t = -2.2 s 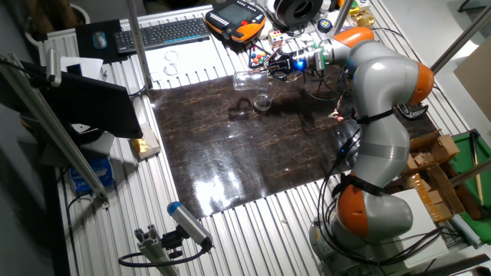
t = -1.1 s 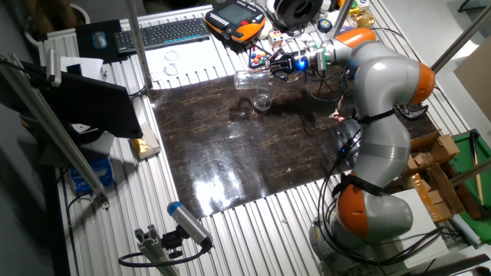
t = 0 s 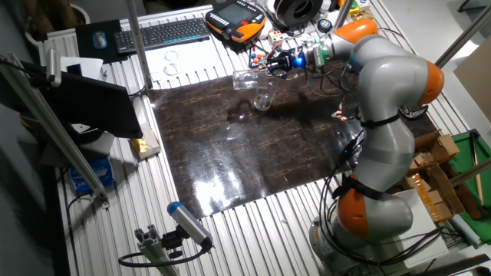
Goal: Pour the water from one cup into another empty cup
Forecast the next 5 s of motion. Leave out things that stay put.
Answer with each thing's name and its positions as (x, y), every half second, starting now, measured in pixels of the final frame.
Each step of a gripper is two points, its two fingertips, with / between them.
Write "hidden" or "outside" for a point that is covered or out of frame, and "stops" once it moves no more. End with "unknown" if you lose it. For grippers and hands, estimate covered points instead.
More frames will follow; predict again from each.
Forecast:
clear plastic cup: (251, 78) (245, 79) (243, 81) (240, 83) (239, 85) (241, 85) (247, 83) (258, 79) (270, 78) (277, 78) (282, 77)
gripper: (257, 68)/(257, 69) (252, 68)/(252, 69) (249, 69)/(249, 70) (247, 70)/(247, 71) (245, 73)/(245, 73) (244, 74)/(244, 75) (249, 71)/(249, 71) (258, 67)/(258, 67) (270, 66)/(270, 66) (275, 67)/(276, 67) (276, 67)/(276, 67)

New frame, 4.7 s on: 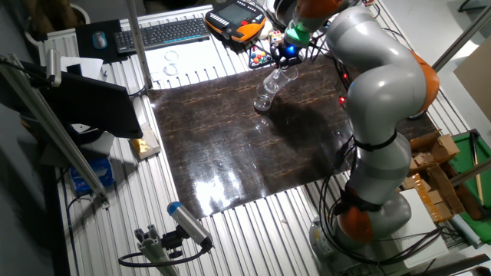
clear plastic cup: (279, 78) (283, 77) (288, 76) (293, 77) (298, 81) (298, 85) (298, 88) (298, 89) stops
gripper: (276, 67)/(276, 68) (276, 67)/(276, 67) (278, 66)/(279, 67) (289, 66)/(289, 66) (291, 72)/(291, 72) (290, 76)/(291, 76) (290, 79)/(291, 79) (291, 81)/(291, 81) (290, 82)/(291, 82) (288, 82)/(293, 83) (286, 80)/(294, 82)

